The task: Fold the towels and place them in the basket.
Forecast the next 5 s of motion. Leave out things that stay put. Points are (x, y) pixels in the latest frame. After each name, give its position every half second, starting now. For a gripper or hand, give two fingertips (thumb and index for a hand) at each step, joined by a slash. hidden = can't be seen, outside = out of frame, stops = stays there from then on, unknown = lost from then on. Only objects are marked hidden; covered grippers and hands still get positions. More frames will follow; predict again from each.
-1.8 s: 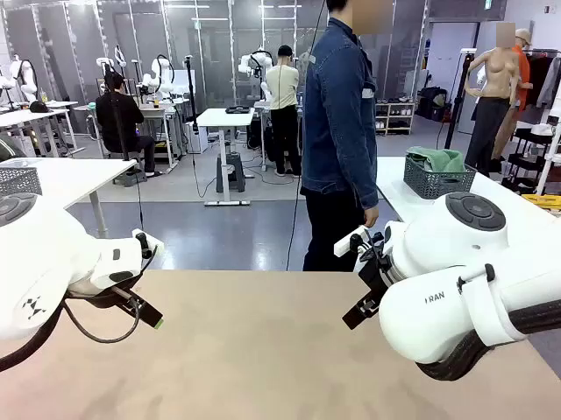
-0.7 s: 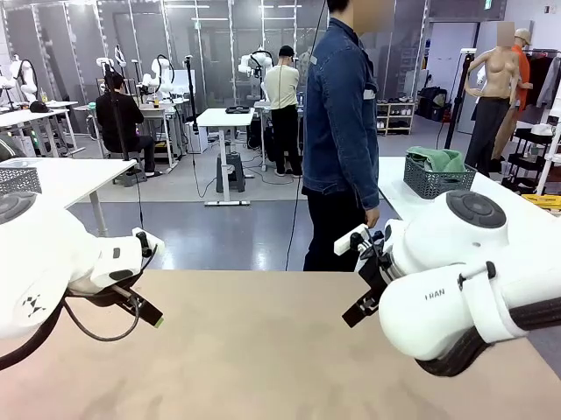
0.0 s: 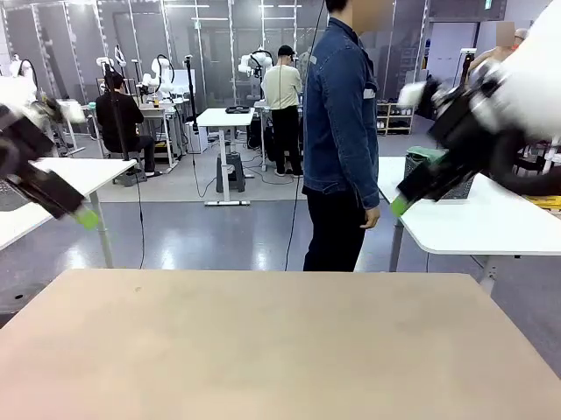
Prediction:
green towel: hidden hidden hidden hidden hidden hidden hidden hidden (424, 150) (415, 159) hidden
dark gray perforated basket: (439, 177) (439, 177) (439, 177) (439, 177) (439, 177) (436, 169) (439, 149) (446, 124) (445, 122) (442, 140) (433, 186)
pile of green and gray towels: (437, 166) (437, 166) (437, 166) (437, 166) (437, 166) (436, 159) (431, 150) (423, 151) (418, 163) (414, 166) hidden
blue-gray towel: hidden hidden hidden hidden hidden hidden hidden hidden (421, 157) (408, 162) hidden
hand on the left: (375, 222)/(365, 228) (375, 222)/(365, 228) (377, 226)/(366, 232) (380, 229)/(368, 234) (437, 172)/(440, 180) (445, 159)/(448, 168) (452, 136)/(456, 146) (455, 112)/(461, 120) (455, 112)/(461, 119) (454, 131)/(459, 138) (455, 173)/(458, 184)
robot's left gripper: (92, 224)/(65, 215) outside outside outside stops
robot's right gripper: (429, 200)/(395, 211) (554, 131)/(521, 133) outside stops

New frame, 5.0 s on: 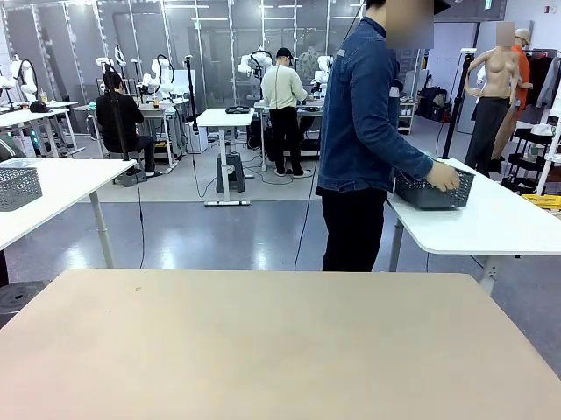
green towel: hidden hidden (419, 158) (419, 158) (419, 158) (419, 156) (434, 131) (406, 168) (312, 207) (270, 223) (250, 235)
dark gray perforated basket: (433, 186) (480, 203) (517, 210) stops
hand on the left: (455, 173)/(458, 184) (449, 203)/(447, 215) (336, 234)/(325, 240) (370, 226)/(359, 233) (388, 222)/(378, 229) (383, 222)/(373, 229) (387, 212)/(376, 219) (396, 144)/(398, 153) (295, 187)/(293, 195) (228, 197)/(226, 204) (182, 166)/(178, 176)
hand on the right: outside (457, 181)/(469, 178) (492, 184)/(511, 185) (433, 174)/(444, 172) (399, 163)/(405, 160) (403, 150)/(409, 148) (426, 103)/(431, 100) (401, 125)/(408, 128) (329, 154)/(328, 165) (307, 181)/(305, 189) (323, 162)/(322, 170)

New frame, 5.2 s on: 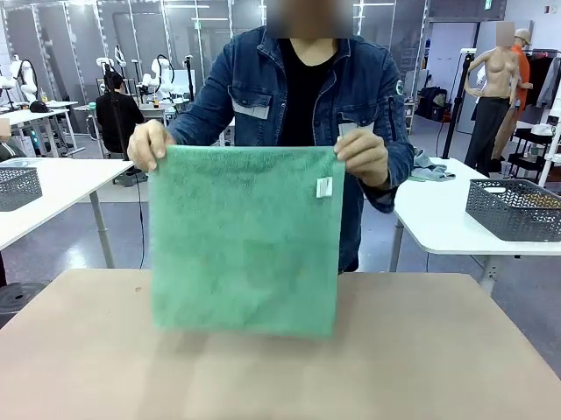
green towel: (245, 240) (245, 366) (248, 347) (252, 341) stops
blue-gray towel: (408, 160) (408, 160) (408, 160) (408, 160) (408, 160) (408, 160) (408, 160) (408, 160) (408, 160) (410, 153) (417, 125)
hand on the left: (167, 145)/(160, 157) (194, 298)/(190, 314) (202, 288)/(199, 302) (210, 281)/(205, 292) (219, 273)/(213, 280) (264, 268)/(258, 275) (326, 250)/(318, 258) (371, 229)/(360, 236) (375, 236)/(364, 243) (393, 232)/(383, 237) (404, 213)/(395, 218)
hand on the right: (337, 143)/(336, 152) (318, 301)/(319, 316) (313, 291)/(316, 304) (317, 272)/(322, 283) (325, 239)/(331, 248) (337, 217)/(341, 223) (362, 190)/(368, 194) (386, 162)/(395, 162) (388, 160)/(397, 157) outside (415, 94)/(421, 91)
robot's left gripper: outside outside outside outside outside outside outside outside (29, 281)/(45, 236) (37, 303)/(57, 256) (44, 311)/(66, 264)
robot's right gripper: outside outside outside outside outside outside outside (548, 145)/(528, 169) (461, 234)/(456, 280) (445, 253)/(441, 301) (440, 258)/(437, 307)

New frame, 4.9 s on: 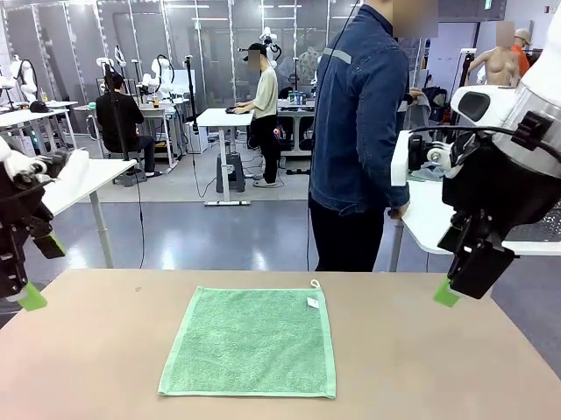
blue-gray towel: (418, 126) (414, 120) hidden (397, 159) (400, 177) (403, 180) (423, 171) (432, 176) (422, 192) stops
hand on the left: (404, 213)/(395, 218) outside (408, 135)/(408, 142) (399, 151)/(398, 162) (406, 171)/(404, 183) (434, 164)/(434, 173) (450, 150)/(450, 160) (439, 159)/(438, 169) (419, 184)/(416, 193) (436, 181)/(434, 191) (453, 178)/(452, 188)
hand on the right: (415, 95)/(422, 92) (414, 90)/(420, 86) (404, 119)/(411, 115) (404, 123)/(410, 119) (394, 147)/(400, 144) (409, 147)/(415, 145) (417, 138)/(423, 136) (419, 132)/(425, 130) outside outside outside
robot's left gripper: (38, 305)/(59, 257) (87, 350)/(109, 306) (129, 383)/(149, 341) (152, 399)/(165, 360) (158, 399)/(170, 360) (158, 398)/(169, 360) (162, 403)/(173, 366) (162, 406)/(172, 371) (171, 396)/(174, 384) (173, 395)/(176, 383) (175, 390)/(176, 387)
robot's right gripper: (446, 252)/(442, 301) (396, 301)/(400, 351) (358, 332)/(369, 380) (341, 346)/(351, 392) (334, 350)/(344, 393) (333, 352)/(343, 395) (326, 363)/(332, 403) (326, 367)/(331, 408) (327, 372)/(331, 411) (326, 383)/(327, 394) (325, 380)/(325, 388)

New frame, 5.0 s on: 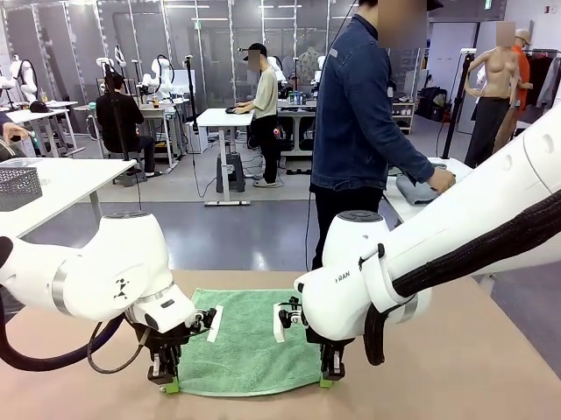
green towel: (252, 342) (250, 349) (250, 350) (252, 347) (254, 341) (255, 334) stops
hand on the left: (453, 178)/(452, 188) (456, 187)/(454, 199) outside outside outside outside outside outside outside outside outside
robot's left gripper: (175, 390)/(176, 387) (172, 391)/(173, 388) (171, 397)/(172, 393) (177, 359)/(177, 356) (193, 321)/(194, 319) (196, 304)/(196, 302) (195, 308)/(195, 306) (196, 309)/(196, 297) (194, 303)/(193, 289) (181, 298)/(170, 280) (172, 307)/(158, 288)
robot's right gripper: (325, 380)/(325, 388) (326, 381)/(326, 384) (327, 381)/(327, 384) (327, 348)/(327, 351) (322, 327)/(322, 329) (321, 303)/(321, 305) (321, 303)/(321, 305) (321, 292)/(324, 307) (319, 283)/(323, 300) (332, 284)/(321, 308) (333, 292)/(314, 313)

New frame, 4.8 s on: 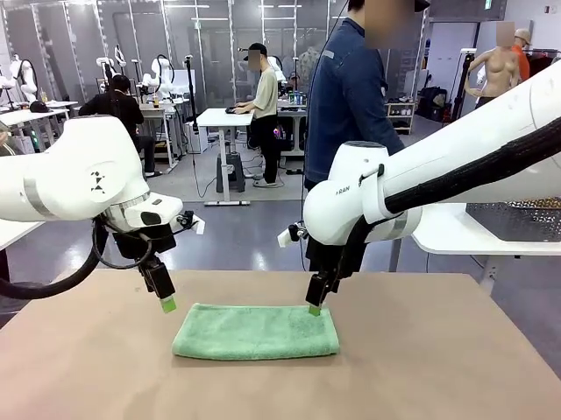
green towel: (257, 332) (257, 332) (257, 332) (257, 332) (257, 332) (257, 332) (259, 332) (263, 332) (269, 333) (293, 335) (309, 331)
light gray towel: hidden hidden hidden hidden hidden hidden hidden hidden hidden (383, 145) (404, 121)
robot's left gripper: (170, 307)/(157, 288) (174, 303)/(160, 285) (124, 254)/(108, 236) (50, 203)/(29, 185) outside outside outside stops
robot's right gripper: (333, 292)/(314, 313) (333, 292)/(315, 313) (341, 302)/(310, 310) (353, 312)/(317, 318) (352, 322)/(316, 326) (350, 327)/(314, 331) (337, 334)/(325, 335) (329, 333)/(329, 333) (333, 333)/(329, 333) (362, 334)/(358, 334) (360, 302)/(356, 303)

